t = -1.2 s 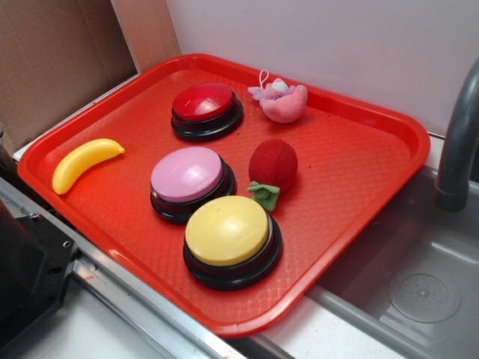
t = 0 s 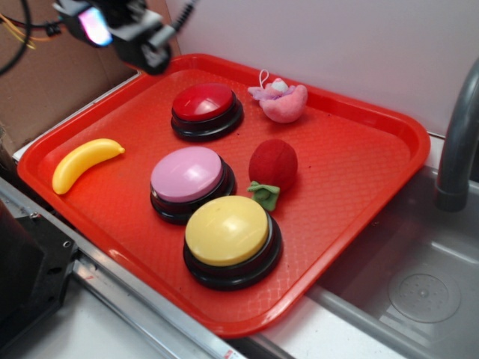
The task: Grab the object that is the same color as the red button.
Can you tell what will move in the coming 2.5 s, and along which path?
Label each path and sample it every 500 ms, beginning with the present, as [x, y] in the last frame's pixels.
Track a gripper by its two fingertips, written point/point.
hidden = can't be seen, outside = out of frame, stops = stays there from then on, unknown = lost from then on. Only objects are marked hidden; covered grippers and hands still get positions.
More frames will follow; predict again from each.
red plush strawberry with green leaves: [272, 172] [271, 169] [270, 166] [268, 163] [258, 153] [199, 83]
robot's right gripper: [113, 45]/[159, 62] [211, 116]/[261, 136] [262, 156]/[311, 177] [263, 164]/[303, 182] [257, 163]/[288, 177] [202, 75]/[231, 82]

